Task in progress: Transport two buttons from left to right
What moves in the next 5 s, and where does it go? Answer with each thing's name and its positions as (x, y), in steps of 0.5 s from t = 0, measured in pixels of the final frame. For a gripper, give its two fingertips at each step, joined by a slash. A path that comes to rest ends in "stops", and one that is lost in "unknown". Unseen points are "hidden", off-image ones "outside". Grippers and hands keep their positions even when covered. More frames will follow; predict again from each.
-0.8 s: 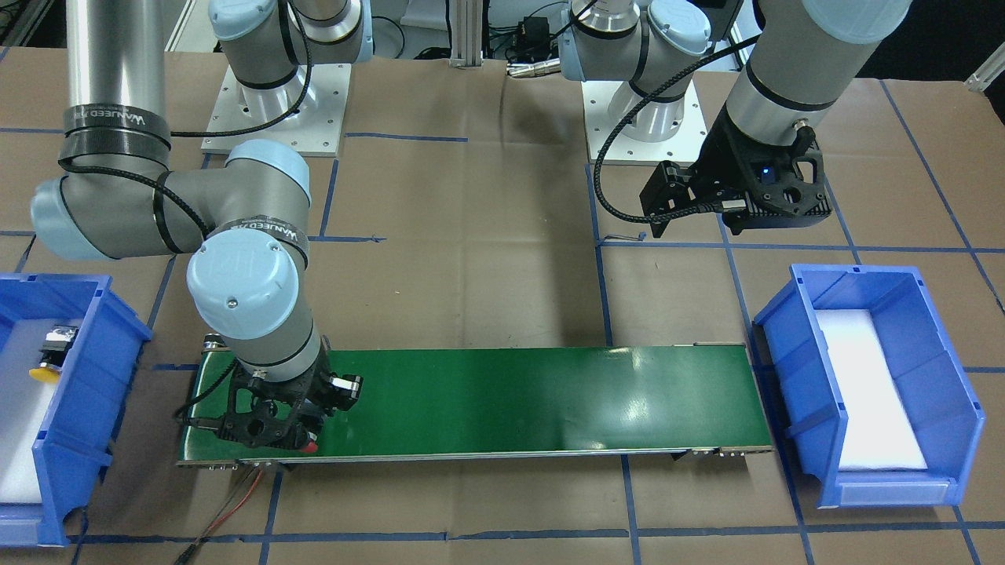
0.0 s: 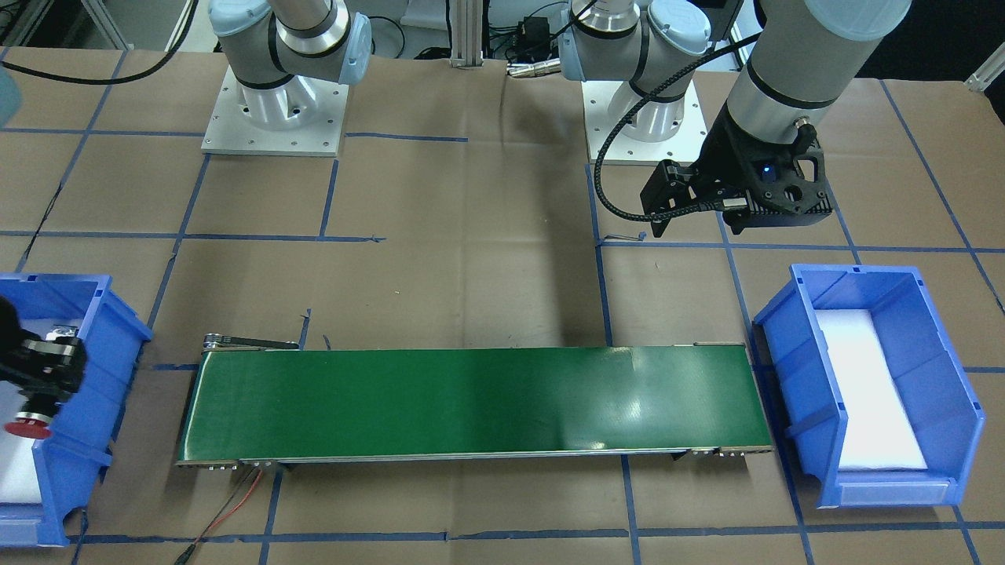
red push button: (33, 413) hidden hidden (13, 428) (23, 430) stops
robot's right gripper: (84, 386)/(46, 383) outside outside (27, 407)/outside (45, 409)/(16, 414) (59, 413)/(0, 424) (21, 386)/outside (9, 340)/outside (197, 299)/(110, 292) (309, 217)/(227, 214) (302, 183)/(226, 179)

